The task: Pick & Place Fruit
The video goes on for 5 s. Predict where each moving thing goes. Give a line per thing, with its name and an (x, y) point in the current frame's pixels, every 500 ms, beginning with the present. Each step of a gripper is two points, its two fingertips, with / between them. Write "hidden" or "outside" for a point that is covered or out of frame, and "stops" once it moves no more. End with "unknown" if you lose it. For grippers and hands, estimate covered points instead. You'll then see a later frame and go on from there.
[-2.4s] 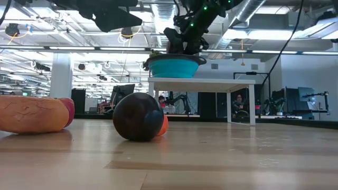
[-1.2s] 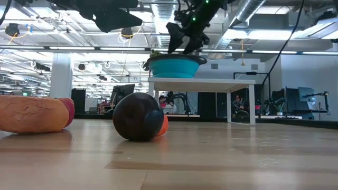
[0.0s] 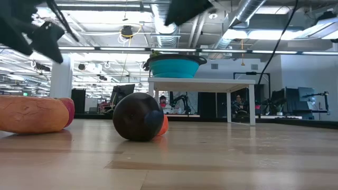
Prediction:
red apple: (60, 113) (70, 113) (75, 113) (76, 113) (91, 95) (120, 45) (132, 12) (133, 11) (134, 22) (157, 25) (187, 22)
robot's left gripper: (63, 62)/(34, 55) (66, 102)/(43, 98) (82, 102)/(69, 93) (87, 109)/(74, 104) (95, 110)/(90, 106) (134, 40)/(131, 19) (143, 17)/outside (143, 17)/outside (143, 17)/outside (147, 19)/outside (139, 6)/outside
robot's right gripper: (165, 24)/(176, 24) (208, 72)/(220, 63) (199, 83)/(213, 76) (187, 81)/(202, 75) (181, 81)/(198, 78) (146, 47)/(163, 46) (130, 19)/(147, 17) (122, 15)/(141, 12) (125, 16)/(137, 13) (156, 44)/(164, 43) (182, 19)/(190, 25)

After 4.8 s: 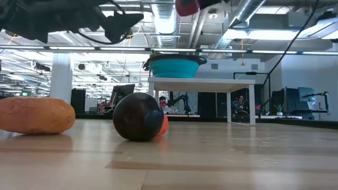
red apple: (187, 5) (186, 48) (185, 53) (184, 55) (184, 55) (184, 55) (184, 55) (184, 55) hidden (184, 55) (184, 55)
orange-brown sweet potato: (32, 115) (32, 115) (32, 115) (32, 115) (32, 115) (32, 115) (32, 115) (32, 115) (32, 115) (32, 115) (37, 105)
robot's left gripper: (143, 15)/outside (136, 10)/outside (135, 10)/outside (135, 10)/outside (135, 10)/outside (134, 28)/(117, 5) (133, 34)/(117, 14) (109, 60)/(77, 46) (49, 82)/outside (58, 111)/(28, 107) (55, 127)/(31, 123)
robot's right gripper: (181, 6)/(190, 13) (181, 47)/(189, 51) (178, 55)/(186, 60) (177, 55)/(188, 61) (173, 48)/(184, 55) (179, 25)/(188, 28) (196, 26)/(202, 30) (215, 24)/(207, 44) (169, 55)/(173, 72) (181, 48)/(173, 72) (199, 53)/(183, 79)

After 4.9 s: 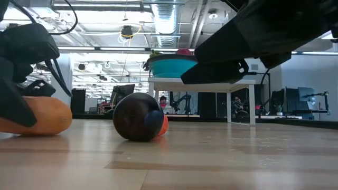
orange-brown sweet potato: (30, 116) (67, 65) (151, 1) (165, 12) (164, 45) (165, 56) hidden hidden hidden hidden hidden
robot's left gripper: (57, 128)/(31, 126) (93, 81)/(81, 64) outside (172, 16)/(177, 11) (169, 48)/(175, 43) (172, 59)/(177, 54) (171, 58)/(177, 51) (160, 41)/(162, 33) (125, 38)/(114, 20) (101, 63)/(89, 42) (103, 68)/(92, 47)
robot's right gripper: (197, 54)/(183, 78) (194, 52)/(181, 79) (186, 54)/(177, 79) (164, 60)/(168, 84) (171, 105)/(180, 111) (167, 107)/(177, 111) (164, 103)/(174, 107) (167, 104)/(177, 109) (179, 104)/(167, 108) (171, 119)/(158, 115) (152, 127)/(143, 123)

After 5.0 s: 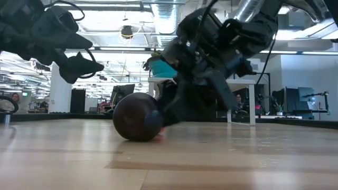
small orange fruit: (155, 123) (158, 77) (188, 38) (193, 52) (192, 53) (191, 55) stops
dark purple plum: (138, 117) (138, 117) (138, 117) (138, 117) (138, 117) (138, 117) (138, 117) (138, 117) (135, 116) (129, 116) (133, 116)
robot's left gripper: (103, 68)/(92, 47) (107, 65)/(100, 46) (109, 64)/(103, 49) (109, 64)/(105, 49) (109, 63)/(105, 48) (109, 63)/(105, 48) (113, 58)/(98, 42) (153, 87)/(132, 76) (154, 117)/(147, 110) (127, 134)/(114, 125) (138, 118)/(135, 102)
robot's right gripper: (152, 127)/(143, 123) (155, 80)/(153, 83) (186, 38)/(191, 40) (187, 54)/(192, 56) (184, 52)/(192, 56) (180, 28)/(185, 35) (183, 44)/(182, 58) (209, 104)/(205, 111) (270, 69)/(255, 94) outside/(328, 64) outside/(313, 56)

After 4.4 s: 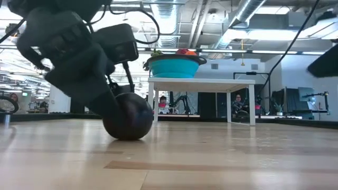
dark purple plum: (128, 116) (132, 116) (137, 116) (142, 117) (160, 64) (174, 22) (165, 19) (163, 27) (166, 42) (167, 50) (170, 54)
robot's left gripper: (132, 133)/(121, 126) (134, 121)/(130, 107) (144, 112)/(146, 96) (151, 125)/(158, 109) (154, 110)/(159, 95) (176, 14)/outside outside (159, 27)/(166, 24) (163, 44)/(171, 42) (165, 46)/(172, 44) (163, 45)/(172, 41)
robot's right gripper: outside/(318, 71) outside/(314, 58) outside/(313, 51) outside/(313, 51) outside/(300, 53) (239, 38)/(241, 66) (187, 77)/(199, 79) (176, 94)/(187, 86) (174, 97)/(184, 90) stops

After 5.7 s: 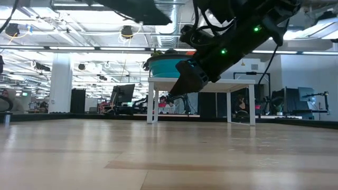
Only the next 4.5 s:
robot's left gripper: (168, 23)/(173, 21) (105, 40)/(103, 28) outside outside outside outside (92, 86)/(97, 76) (181, 3)/outside outside outside
robot's right gripper: (170, 94)/(181, 88) (168, 90)/(179, 86) (160, 79)/(171, 79) (163, 53)/(173, 63) (192, 21)/(196, 47) outside/(275, 52) outside (322, 8)/(287, 55) outside/(198, 15) outside/(183, 5)

